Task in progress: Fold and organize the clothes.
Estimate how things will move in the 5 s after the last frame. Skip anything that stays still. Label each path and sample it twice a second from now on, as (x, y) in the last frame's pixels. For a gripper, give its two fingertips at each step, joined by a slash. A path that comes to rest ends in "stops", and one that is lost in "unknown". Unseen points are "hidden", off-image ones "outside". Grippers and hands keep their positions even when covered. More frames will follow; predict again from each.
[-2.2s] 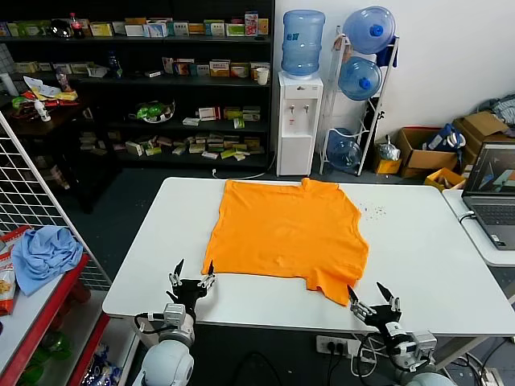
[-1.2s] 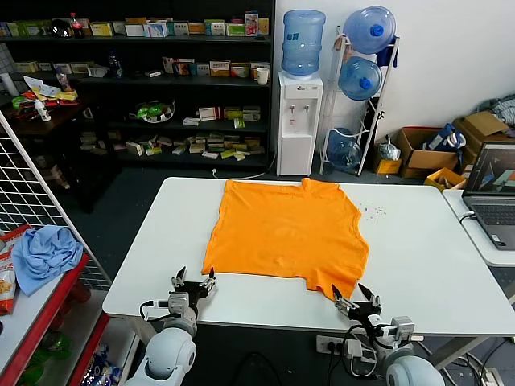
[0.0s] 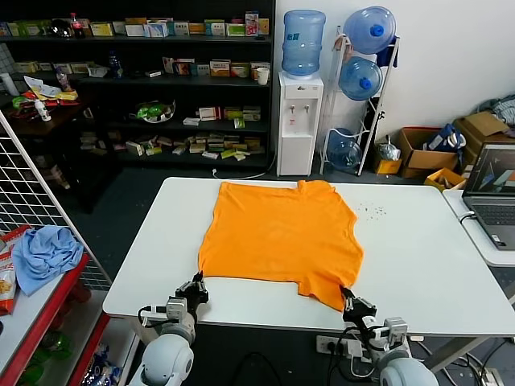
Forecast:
orange T-shirt: (283, 237) (287, 250) (291, 248) (290, 242) (290, 240) (290, 240) (290, 240) (292, 245) (294, 252) (297, 259) (299, 264)
robot's left gripper: (199, 271)/(201, 271) (194, 274)/(196, 275) (201, 269)/(203, 269) (204, 257)/(206, 257) (208, 249)/(213, 250) (196, 257)/(219, 259) (196, 263)/(219, 265) (204, 269)/(211, 269) (204, 277)/(205, 277) (201, 287)/(208, 288) (196, 270)/(221, 274)
robot's right gripper: (344, 289)/(342, 289) (363, 303)/(361, 303) (370, 286)/(367, 287) (363, 262)/(360, 262) (359, 255)/(350, 256) (376, 273)/(350, 277) (373, 283)/(353, 286) (369, 290)/(365, 290) (383, 297)/(381, 298) (395, 304)/(384, 306) (400, 268)/(371, 272)

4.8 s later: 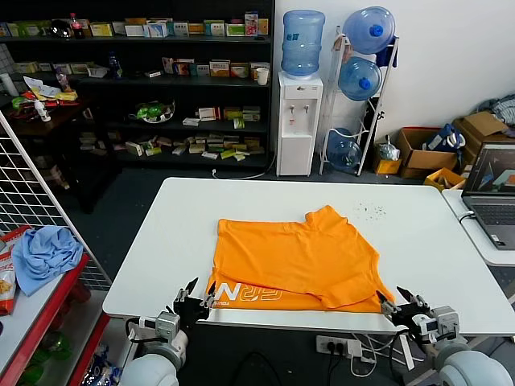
orange T-shirt: (299, 264) (299, 264) (299, 264) (299, 264) (298, 264) (295, 263) (292, 264) (291, 273) (293, 281) stops
robot's left gripper: (197, 280)/(215, 283) (199, 247)/(227, 252) (209, 224)/(234, 227) (213, 212)/(237, 214) (214, 221)/(233, 223) (220, 224)/(225, 225) (214, 223)/(215, 224) (207, 242)/(209, 242) (206, 263)/(216, 265) (194, 274)/(219, 277) (204, 279)/(219, 279)
robot's right gripper: (400, 285)/(377, 289) (390, 246)/(362, 248) (373, 218)/(348, 219) (359, 217)/(336, 217) (349, 223)/(336, 223) (343, 224)/(342, 224) (353, 219)/(351, 219) (368, 254)/(366, 254) (374, 274)/(364, 277) (380, 276)/(353, 284) (380, 276)/(351, 285)

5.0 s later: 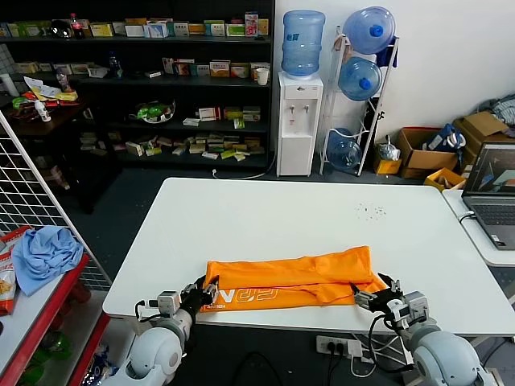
orange T-shirt: (293, 281) (266, 276) (240, 272) (243, 271) (254, 272) (265, 272) (267, 274) stops
robot's left gripper: (204, 279)/(219, 279) (208, 276)/(210, 276) (169, 258)/(171, 258) (161, 253)/(163, 253) (212, 260)/(214, 260) (265, 258)/(267, 257) (293, 260)/(303, 260) (263, 255)/(289, 253) (221, 261)/(247, 264) (214, 268)/(239, 271) (223, 270)/(238, 271)
robot's right gripper: (380, 276)/(351, 285) (378, 273)/(349, 281) (372, 262)/(342, 270) (377, 260)/(345, 266) (398, 253)/(365, 260) (404, 258)/(370, 264) (399, 258)/(366, 264) (388, 257)/(356, 264) (388, 261)/(355, 270) (394, 265)/(362, 274) (392, 264)/(360, 273)

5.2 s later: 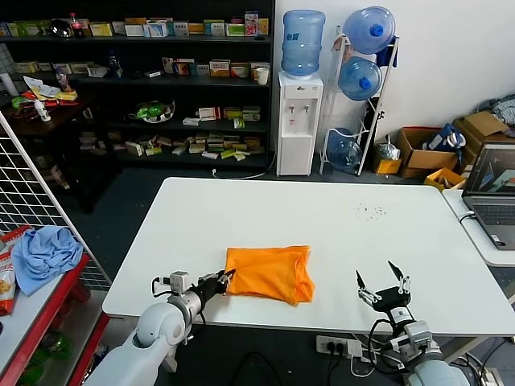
orange T-shirt: (269, 273) (258, 272) (205, 265) (145, 248) (97, 236) (112, 241) (139, 250) (165, 261) (202, 265) (239, 270) (262, 273)
robot's left gripper: (228, 271)/(236, 272) (222, 270)/(224, 271) (175, 265)/(178, 265) (102, 242)/(105, 242) (63, 218)/(66, 219) (100, 229)/(103, 230) (149, 248)/(151, 249) (196, 259)/(199, 260) (262, 271)/(265, 271) (291, 262)/(300, 263) (275, 244)/(302, 245)
robot's right gripper: (391, 264)/(359, 273) (386, 262)/(353, 271) (375, 258)/(343, 268) (369, 254)/(338, 265) (367, 254)/(335, 266) (366, 258)/(335, 270) (371, 262)/(339, 274) (378, 264)/(346, 276) (396, 266)/(363, 277) (410, 262)/(375, 271) (407, 258)/(373, 266)

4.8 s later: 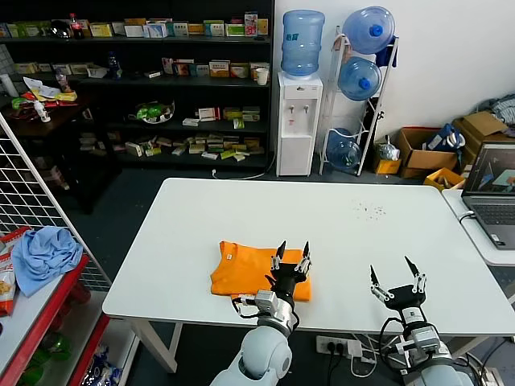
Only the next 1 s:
robot's left gripper: (288, 247)/(309, 247) (232, 246)/(263, 252) (185, 242)/(217, 251)
robot's right gripper: (409, 260)/(374, 268) (407, 254)/(372, 260) (408, 250)/(373, 254)

